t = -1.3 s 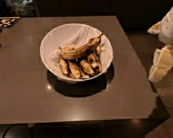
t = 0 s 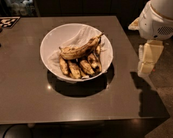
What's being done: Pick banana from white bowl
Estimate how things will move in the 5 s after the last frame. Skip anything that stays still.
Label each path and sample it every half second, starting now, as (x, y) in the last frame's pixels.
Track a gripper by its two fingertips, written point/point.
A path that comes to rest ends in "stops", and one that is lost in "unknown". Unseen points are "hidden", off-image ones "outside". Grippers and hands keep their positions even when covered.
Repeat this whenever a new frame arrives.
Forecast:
robot gripper: (142, 75)/(129, 28) (135, 73)/(122, 27) (119, 66)/(107, 21) (102, 58)/(90, 16) (94, 56)/(83, 21) (88, 55)/(79, 28) (85, 55)/(78, 34) (84, 59)/(77, 40) (84, 63)/(78, 46) (84, 62)/(80, 48) (84, 59)/(81, 50)

